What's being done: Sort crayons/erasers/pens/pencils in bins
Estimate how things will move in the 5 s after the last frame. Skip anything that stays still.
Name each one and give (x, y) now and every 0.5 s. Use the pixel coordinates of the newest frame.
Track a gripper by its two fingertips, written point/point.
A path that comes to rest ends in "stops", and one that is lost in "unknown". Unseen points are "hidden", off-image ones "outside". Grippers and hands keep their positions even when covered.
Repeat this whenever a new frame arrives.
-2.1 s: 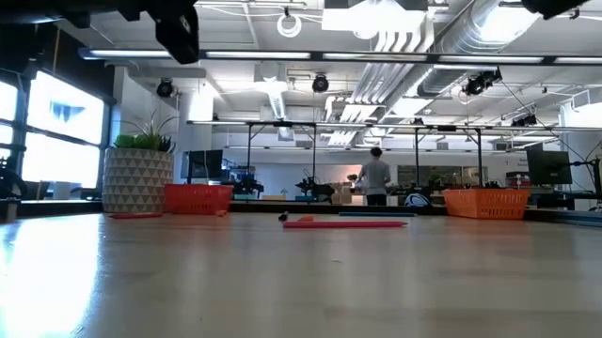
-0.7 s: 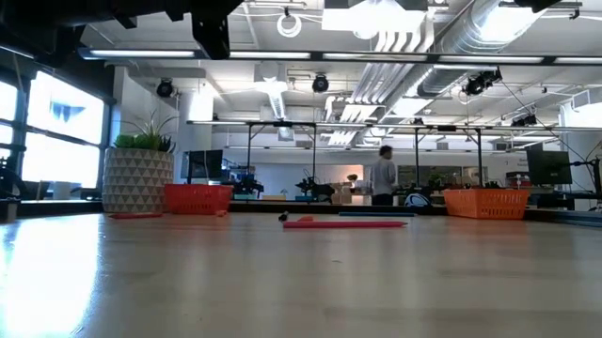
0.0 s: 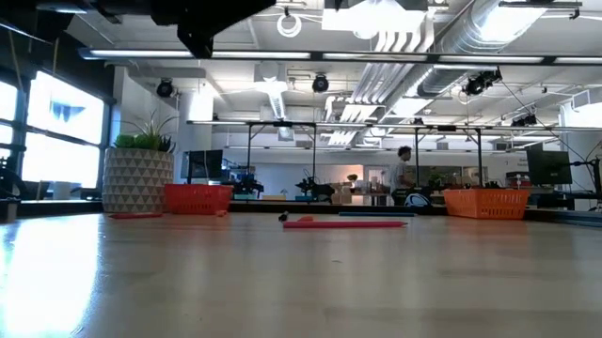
robot's left gripper: (283, 4)/outside (281, 22)/(281, 12) (280, 28)/(281, 24) (280, 29)/(281, 26) (280, 29)/(281, 26) (272, 46)/(272, 44) (257, 73)/(256, 72) (252, 119)/(252, 119) (302, 177)/(303, 177) (310, 206)/(315, 209) (315, 216)/(315, 216)
robot's right gripper: outside outside outside outside outside outside (503, 133)/(503, 133) (368, 164)/(368, 164) (368, 170)/(368, 170) (366, 165)/(366, 165) (367, 164)/(367, 164)

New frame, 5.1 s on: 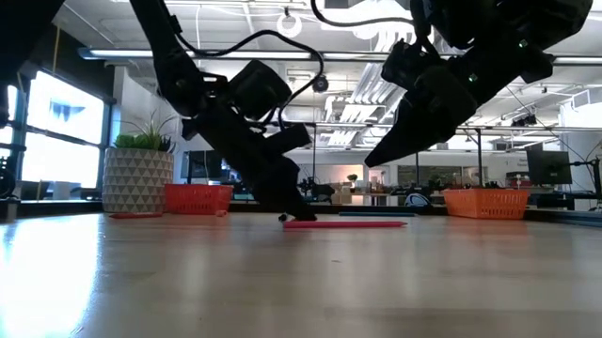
robot's left gripper: (312, 215)/(312, 215) (268, 168)/(268, 168) (110, 118)/(110, 118) outside outside outside outside outside outside outside outside
robot's right gripper: (366, 164)/(366, 164) (366, 163)/(366, 163) (361, 157)/(361, 157) (360, 155)/(360, 155) (359, 155)/(359, 155) (359, 154)/(359, 154) (359, 154)/(359, 154) (359, 154)/(359, 154) (359, 154)/(359, 154) (359, 154)/(359, 154) (350, 141)/(350, 141)

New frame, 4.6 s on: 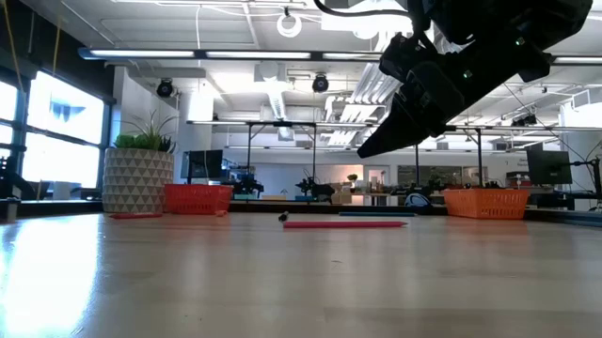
red crayon: (135, 216) (135, 216) (135, 216) (135, 216) (135, 216) (135, 216) (129, 217) (119, 218) (108, 220) (107, 216) (106, 212)
robot's left gripper: outside (39, 81)/(39, 81) (117, 157)/(117, 157) (7, 192)/(7, 192) (96, 178)/(95, 178) (154, 175)/(157, 176) (150, 192)/(154, 193) (143, 212)/(145, 215) (147, 197)/(141, 196) (131, 218)/(116, 223) (120, 230)/(116, 231)
robot's right gripper: (359, 154)/(359, 154) (350, 141)/(350, 141) stops

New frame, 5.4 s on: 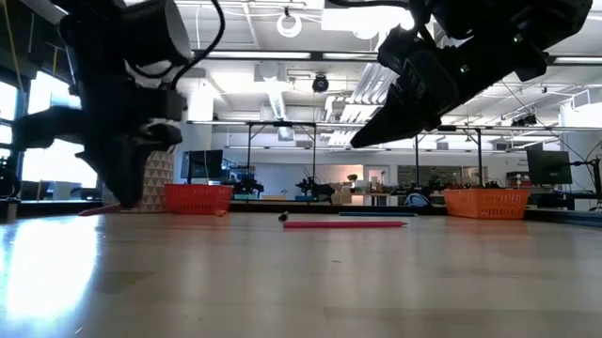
red crayon: (105, 209) (179, 144) (226, 90) (220, 62) (216, 53) (218, 36) (234, 37) (245, 62) (280, 100) (404, 139) (442, 157)
robot's left gripper: (144, 209)/(144, 210) (234, 138)/(233, 138) (231, 56)/(231, 55) (227, 38)/(227, 38) (225, 30)/(225, 29) (223, 14)/(222, 14) (240, 10)/(239, 10) (243, 18)/(239, 8) (231, 35)/(225, 22) (224, 34)/(221, 26) (225, 38)/(222, 32)
robot's right gripper: (352, 144)/(352, 144) (350, 156)/(350, 156) (306, 132)/(306, 132) (234, 61)/(241, 71) (223, 49)/(232, 62) (219, 30)/(228, 48) (219, 27)/(225, 39) (222, 38)/(223, 40) (265, 104)/(266, 104) (395, 142)/(396, 142) (436, 162)/(437, 161)

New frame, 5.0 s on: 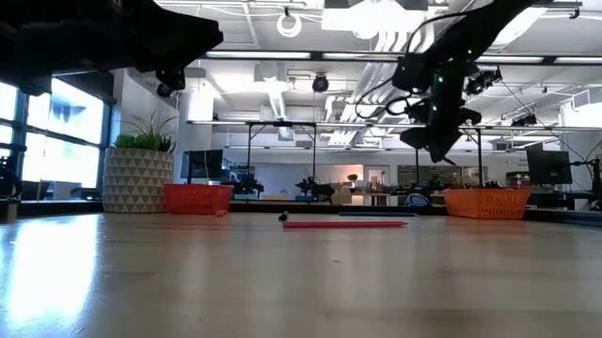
robot's left gripper: (225, 38)/(222, 32) (225, 38)/(222, 31) (225, 37)/(223, 31) (225, 37)/(222, 31) (226, 41)/(223, 34) (226, 49)/(223, 42) (231, 82)/(229, 80) (167, 119)/(167, 119) (25, 121)/(25, 121) (103, 120)/(102, 120) (242, 108)/(241, 107)
robot's right gripper: (436, 162)/(437, 161) (465, 183)/(465, 182) (464, 185)/(467, 184) (458, 174)/(461, 172) (404, 149)/(404, 149) (379, 116)/(379, 116) (389, 103)/(389, 103) (404, 88)/(404, 88) stops

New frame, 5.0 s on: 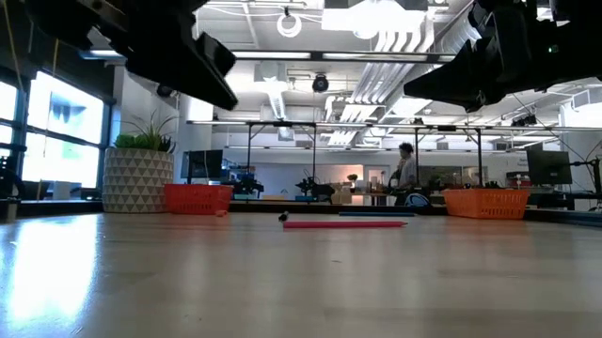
robot's left gripper: (246, 113)/(245, 112) (317, 168)/(312, 170) (317, 175)/(315, 175) (329, 172)/(329, 171) (315, 213)/(316, 216) (301, 225)/(300, 227) (295, 225)/(295, 225) (290, 217)/(290, 217) (284, 217)/(284, 217) (288, 217)/(284, 223) (278, 235)/(276, 236)

